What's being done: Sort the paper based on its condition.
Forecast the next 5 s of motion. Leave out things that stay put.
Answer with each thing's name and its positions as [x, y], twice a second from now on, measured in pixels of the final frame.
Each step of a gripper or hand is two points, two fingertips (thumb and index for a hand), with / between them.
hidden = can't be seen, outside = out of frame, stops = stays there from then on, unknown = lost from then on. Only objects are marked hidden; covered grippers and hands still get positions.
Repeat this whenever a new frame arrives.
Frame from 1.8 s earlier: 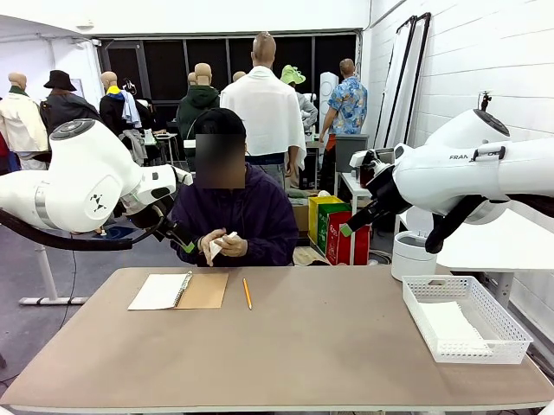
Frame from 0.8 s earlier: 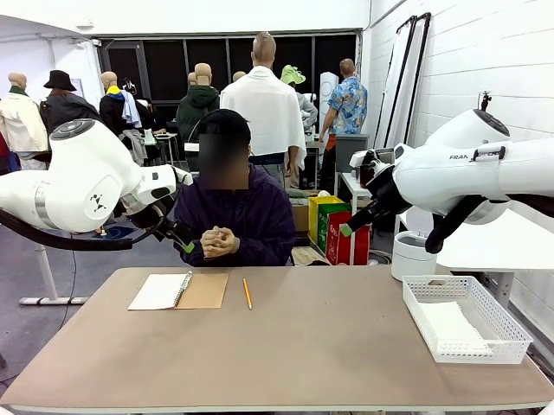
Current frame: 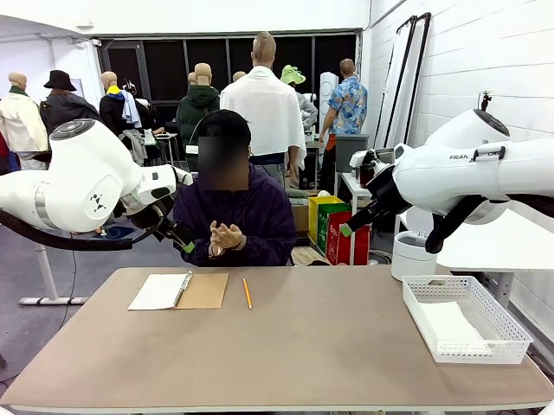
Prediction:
white crumpled paper: [219, 247] [220, 252] [238, 267] [256, 283] [263, 299] [255, 313] stops
orange pencil: [248, 294] [248, 294] [248, 294] [248, 294] [248, 294] [246, 293] [233, 276] [198, 252] [139, 260] [124, 272] [122, 284]
hand on the left: [214, 241]/[221, 248] [210, 241]/[216, 248] [212, 245]/[215, 252] [214, 249]/[215, 257] [215, 249]/[214, 259] [213, 245]/[213, 256] [208, 243]/[209, 252] [201, 248]/[197, 260] [142, 261]/[135, 272] [126, 276]/[118, 285] [124, 290]/[116, 298]
hand on the right: [222, 225]/[212, 227] [219, 229]/[207, 240] [237, 249]/[230, 262] [254, 269]/[253, 284] [261, 276]/[258, 287] [251, 268]/[241, 269] [239, 266]/[237, 272] [215, 244]/[215, 255] [210, 254]/[212, 264] [209, 260]/[213, 267] [209, 264]/[213, 268]
robot's right gripper: [365, 221]/[344, 232] [365, 221]/[344, 232] [365, 221]/[344, 232] [365, 221]/[344, 232] [365, 221]/[344, 232] [365, 221]/[344, 232] [365, 221]/[344, 232] [341, 226]/[322, 242] [302, 251]/[288, 272] [299, 255]/[285, 277] [298, 255]/[284, 278]

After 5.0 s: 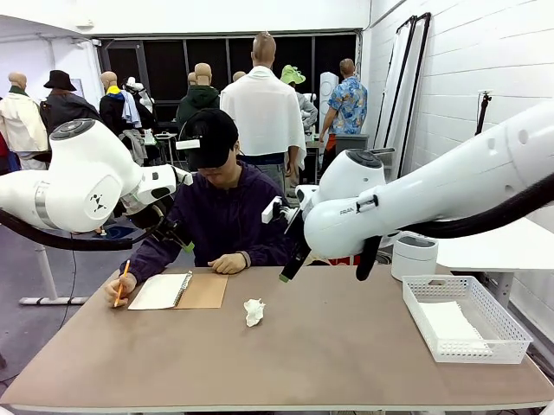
white crumpled paper: [255, 313] [255, 313] [255, 313] [255, 313] [255, 313] [254, 313] [254, 313] [254, 314] [251, 311] [252, 305] [284, 283]
robot's right gripper: [298, 255]/[284, 278] [267, 271]/[258, 294] [262, 281]/[257, 303] [261, 280]/[256, 302] [257, 283]/[253, 304] [255, 290]/[250, 310] [257, 298]/[252, 317] [256, 301]/[252, 320] [257, 308]/[254, 317] [257, 310]/[255, 315] [278, 286]/[274, 290]

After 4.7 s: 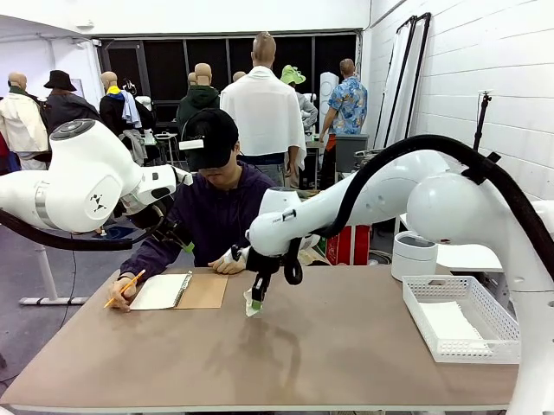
white crumpled paper: [253, 302] [305, 270] [339, 250] [345, 249] [364, 240] [388, 230] [397, 229] [403, 231] [404, 236] [405, 239] hidden
hand on the right: [209, 264]/[213, 268] [208, 264]/[212, 269] [207, 265]/[209, 271] [204, 270]/[203, 278] [202, 271]/[200, 280] stops
robot's right gripper: [256, 307]/[254, 312] [304, 271]/[300, 275] [353, 255]/[346, 258] [353, 256]/[346, 259] [370, 243]/[361, 245] [397, 235]/[388, 235] [408, 234]/[399, 233] [416, 235]/[407, 234] [421, 237]/[413, 236] [421, 238]/[412, 237] [429, 236]/[406, 233]

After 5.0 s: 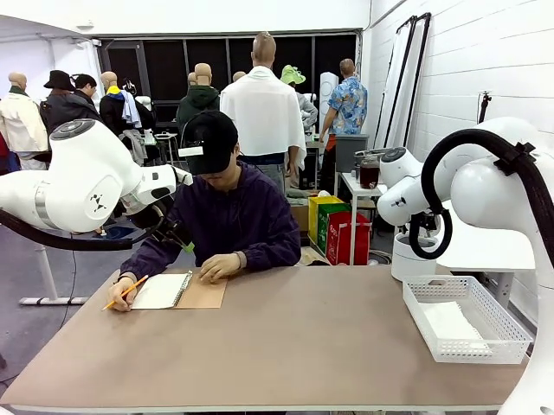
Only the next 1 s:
hand on the right: [202, 268]/[198, 278] [183, 275]/[181, 285] [182, 279]/[178, 290]

